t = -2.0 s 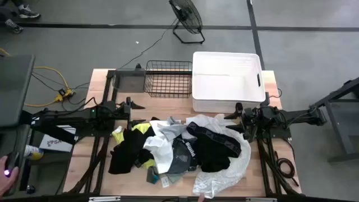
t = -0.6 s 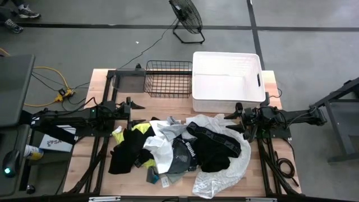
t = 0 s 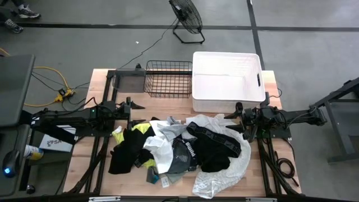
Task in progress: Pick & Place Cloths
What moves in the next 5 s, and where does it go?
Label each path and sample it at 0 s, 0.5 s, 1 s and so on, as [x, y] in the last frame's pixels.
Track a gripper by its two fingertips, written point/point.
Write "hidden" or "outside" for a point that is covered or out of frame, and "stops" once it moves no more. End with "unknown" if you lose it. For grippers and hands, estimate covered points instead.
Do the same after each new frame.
black underwear: [213, 146] [213, 146] [213, 146] [213, 146] [213, 146] [213, 146] [213, 146] [213, 146] [213, 146] [212, 146] [208, 130]
robot's right gripper: [226, 126]/[224, 118] [227, 127]/[225, 121] [228, 124]/[225, 118] [226, 133]/[223, 125] [230, 140]/[229, 132] [231, 154]/[232, 146] [230, 155]/[231, 147] [229, 142]/[231, 135] [228, 137]/[230, 132] [224, 139]/[224, 139] [210, 121]/[210, 121]

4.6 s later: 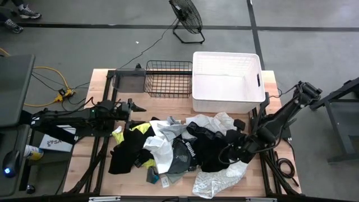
black underwear: [212, 146] [207, 126] [202, 105] [197, 85] [182, 77] [176, 77] [174, 78] [166, 78] [164, 79] stops
robot's left gripper: [147, 112]/[146, 123] [144, 100]/[144, 113] [154, 88]/[156, 101] [166, 76]/[170, 91] [172, 71]/[178, 85] [169, 67]/[177, 78] [171, 72]/[171, 72] [165, 71]/[165, 71] [162, 61]/[162, 61] [167, 64]/[167, 64] [170, 72]/[170, 72]
robot's right gripper: [221, 138]/[221, 138] [204, 115]/[204, 115] [194, 85]/[194, 85] [192, 54]/[192, 54] [176, 48]/[176, 48] [168, 56]/[168, 56] [167, 58]/[167, 58] [180, 60]/[182, 56] [202, 71]/[206, 63] [206, 79]/[210, 71] [206, 81]/[210, 73]

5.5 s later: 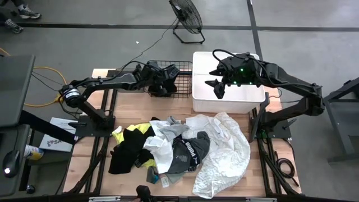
grey underwear with lettered waistband: [188, 153] [188, 153] [188, 153] [188, 153] [188, 153] [188, 153] [186, 152] [184, 151] [185, 147] [190, 138] [195, 129]
robot's left gripper: [168, 76]/[168, 77] [166, 72]/[168, 76] [159, 64]/[166, 75] [151, 78]/[155, 91] [154, 96]/[155, 110] [155, 100]/[157, 115] stops
robot's right gripper: [206, 82]/[210, 74] [207, 84]/[211, 76] [207, 86]/[211, 79] [207, 115]/[208, 106] [201, 140]/[199, 131] [200, 148]/[199, 139] [195, 147]/[195, 141] [192, 144]/[192, 144] [192, 138]/[192, 138] [201, 127]/[201, 127] [203, 120]/[203, 120]

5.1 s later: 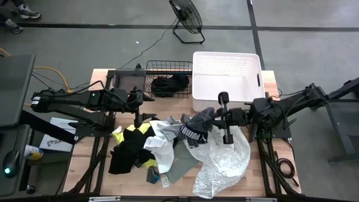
grey underwear with lettered waistband: [196, 127] [184, 127] [172, 112] [176, 79] [177, 73] [173, 82] [172, 86] [169, 80] [170, 84] [167, 87] [167, 70]
robot's left gripper: [155, 100]/[157, 115] [155, 100]/[157, 114] [156, 99]/[158, 114] [163, 96]/[165, 111] [167, 80]/[175, 94] [167, 72]/[177, 85] [168, 72]/[178, 85] [168, 74]/[170, 76] [169, 76]/[169, 76] [166, 67]/[166, 67] [160, 46]/[160, 46]
robot's right gripper: [202, 119]/[202, 119] [185, 120]/[185, 120] [176, 98]/[176, 98] [180, 63]/[180, 63] [181, 56]/[181, 55] [177, 68]/[177, 68] [173, 69]/[173, 69] [173, 68]/[173, 68] [177, 71]/[178, 67] [194, 70]/[199, 59] [199, 73]/[204, 63]

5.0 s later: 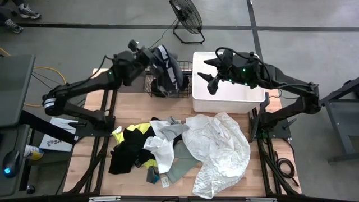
grey underwear with lettered waistband: [167, 70] [165, 66] [169, 77] [169, 79] stops
robot's left gripper: [160, 46]/[160, 46] [165, 49]/[165, 49] [167, 61]/[167, 61] [167, 67]/[167, 67] [168, 73]/[168, 73] [169, 76]/[170, 76] [169, 75]/[175, 78] [165, 71]/[173, 75] [161, 70]/[167, 76] [155, 79]/[161, 88] [157, 98]/[160, 108]
robot's right gripper: [199, 73]/[204, 63] [200, 74]/[206, 64] [201, 76]/[207, 67] [202, 77]/[208, 68] [203, 78]/[209, 69] [203, 79]/[209, 70] [204, 80]/[210, 71] [204, 82]/[210, 73] [207, 93]/[212, 83] [214, 109]/[218, 98] [220, 129]/[224, 119]

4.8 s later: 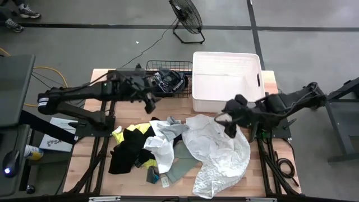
robot's left gripper: [156, 91]/[160, 100] [157, 103]/[159, 114] [158, 105]/[160, 115] [159, 110]/[161, 120] stops
robot's right gripper: [218, 122]/[222, 112] [219, 136]/[223, 126] [219, 137]/[224, 129] [218, 135]/[224, 128] [216, 134]/[223, 128] [214, 133]/[222, 129] [213, 131]/[222, 126] [217, 129]/[220, 128] [219, 130]/[219, 130] [216, 130]/[216, 130] [213, 130]/[213, 130]

